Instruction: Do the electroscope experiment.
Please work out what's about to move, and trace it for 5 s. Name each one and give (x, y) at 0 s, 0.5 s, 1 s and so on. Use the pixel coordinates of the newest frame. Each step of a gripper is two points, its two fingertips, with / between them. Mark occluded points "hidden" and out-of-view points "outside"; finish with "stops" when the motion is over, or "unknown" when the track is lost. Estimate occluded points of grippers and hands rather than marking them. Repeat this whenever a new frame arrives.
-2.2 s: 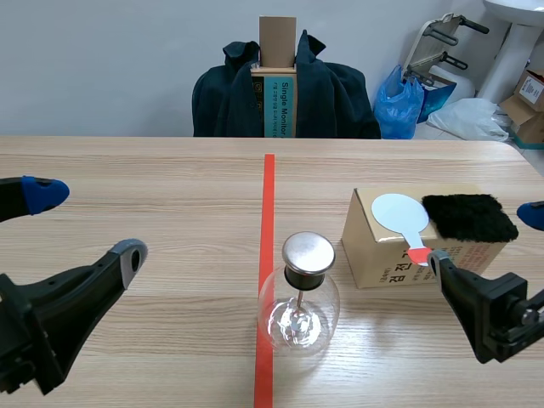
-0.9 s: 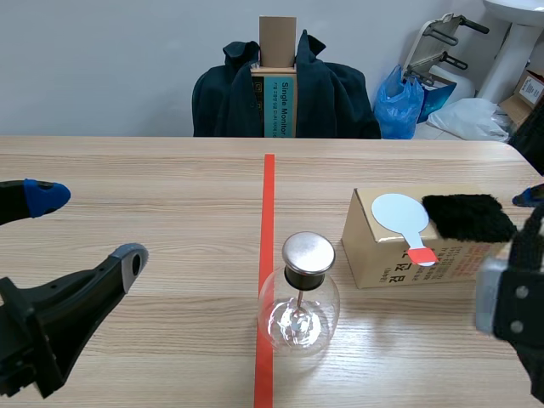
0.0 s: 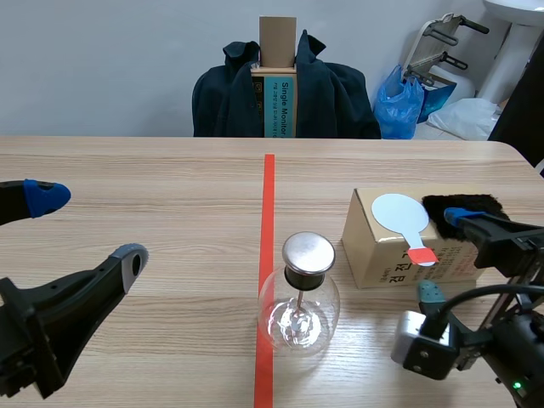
white round paddle with red-taped handle: (404, 222) (404, 222) (404, 222) (404, 222) (404, 222) hidden hidden hidden hidden (351, 128) (368, 182)
robot's left gripper: (60, 196)/(130, 244) (60, 196)/(130, 244) (60, 196)/(130, 244) (60, 196)/(130, 244) (60, 196)/(130, 244) (60, 197)/(130, 245) (67, 218)/(131, 272) (159, 290)/(159, 290) (235, 310)/(235, 310) (239, 307)/(239, 307) (239, 307)/(239, 307)
robot's right gripper: (422, 284)/(451, 220) (393, 285)/(419, 223) (406, 284)/(428, 223) (411, 262)/(418, 242) (412, 252)/(413, 251) (471, 190)/(472, 189) outside outside outside (386, 192)/(387, 191) (410, 220)/(410, 219)

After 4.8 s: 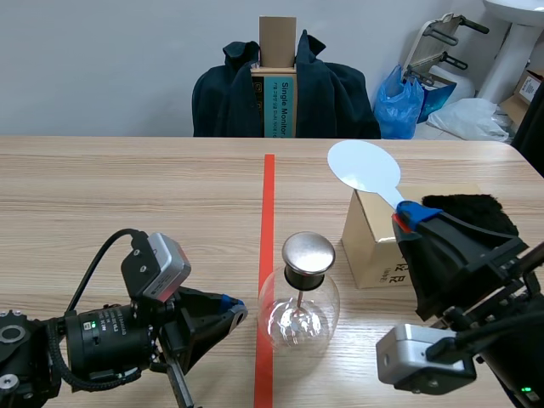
white round paddle with red-taped handle: (371, 175) (364, 192) (340, 215) (308, 242) (309, 245) (329, 231) (348, 217) (324, 235) (306, 248) (322, 232) (376, 204)
robot's right gripper: (399, 216)/(400, 215) (414, 226)/(415, 225) (372, 251)/(372, 250) (346, 284)/(346, 284) (350, 282)/(350, 281) (400, 239)/(401, 238) (402, 238)/(403, 237) (356, 274)/(357, 273) (343, 293)/(343, 292) (350, 283)/(350, 282) (403, 239)/(404, 238)

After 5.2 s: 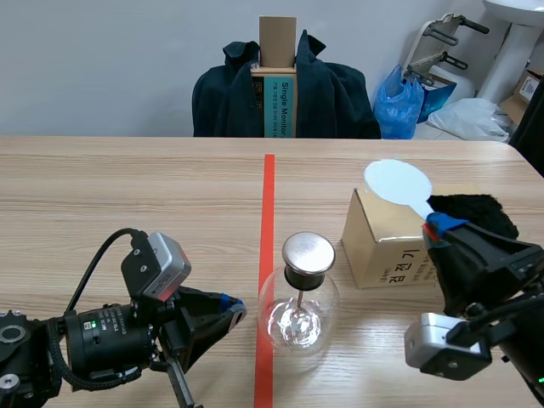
white round paddle with red-taped handle: (403, 191) hidden hidden hidden (526, 178) (487, 221) (475, 231) (461, 232) (482, 234) (458, 241) (470, 241)
robot's left gripper: (238, 306)/(238, 306) (238, 306)/(238, 306) (186, 300)/(186, 300) (99, 270)/(143, 365) (92, 251)/(141, 345) (92, 250)/(141, 344) (92, 250)/(141, 344) (92, 254)/(141, 348) stops
robot's right gripper: (430, 226)/(431, 225) outside outside outside outside (501, 255)/(502, 254) (481, 269)/(481, 268) (493, 267)/(494, 267) (480, 275)/(480, 275) (494, 278)/(495, 277) (475, 289)/(476, 288)

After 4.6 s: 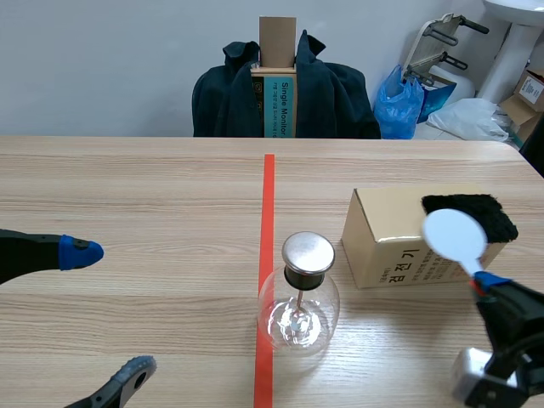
white round paddle with red-taped handle: (459, 243) (473, 240) (456, 243) (474, 241) (511, 208) hidden hidden hidden hidden hidden (371, 142)
robot's left gripper: (92, 255)/(141, 349) (92, 255)/(141, 349) (92, 256)/(141, 349) (92, 256)/(141, 349) (92, 256)/(141, 349) (92, 256)/(141, 349) (92, 256)/(141, 349) (178, 319)/(178, 319) (232, 316)/(232, 316) (235, 313)/(235, 313) (235, 313)/(235, 313)
robot's right gripper: (479, 282)/(480, 281) (482, 283)/(483, 282) (497, 279)/(497, 278) (491, 281)/(492, 280) (493, 281)/(493, 280) outside outside outside outside outside (390, 193)/(391, 192)

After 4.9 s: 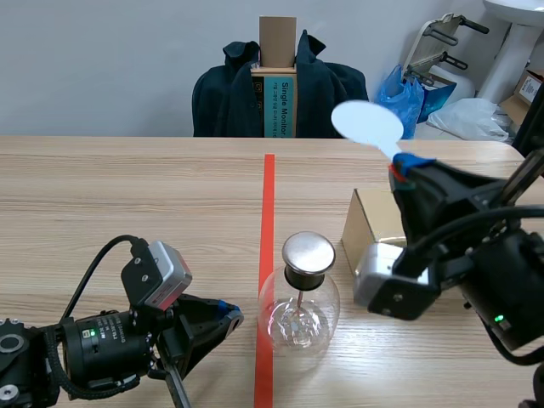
white round paddle with red-taped handle: (373, 132) (364, 185) (355, 239) (372, 233) (381, 218) (354, 223) (327, 239) (341, 233) (375, 217) (398, 205) (375, 214)
robot's right gripper: (394, 171)/(395, 169) (381, 237)/(381, 236) (382, 278)/(382, 277) (407, 268)/(407, 267) (410, 248)/(411, 247) (382, 265)/(383, 264) (362, 283)/(362, 282) (360, 286)/(360, 285) (392, 258)/(392, 257) (427, 241)/(427, 240) (404, 252)/(404, 250)

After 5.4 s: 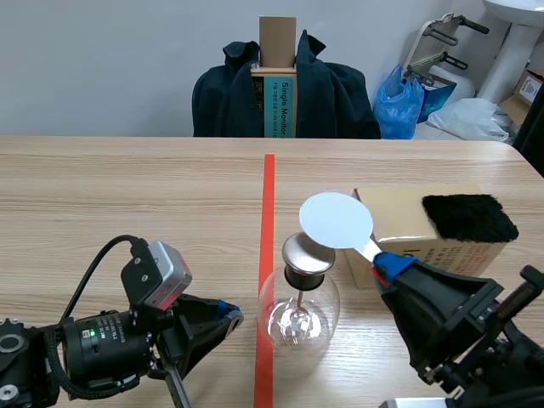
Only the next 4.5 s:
white round paddle with red-taped handle: (343, 229) (330, 240) (337, 235) (400, 207) (402, 207) (348, 229) (322, 245) stops
robot's right gripper: (377, 269)/(378, 268) (367, 280)/(367, 279) (371, 276)/(372, 275) (424, 245)/(425, 244) (425, 245)/(425, 244) (379, 269)/(379, 268) (359, 288)/(359, 287) stops

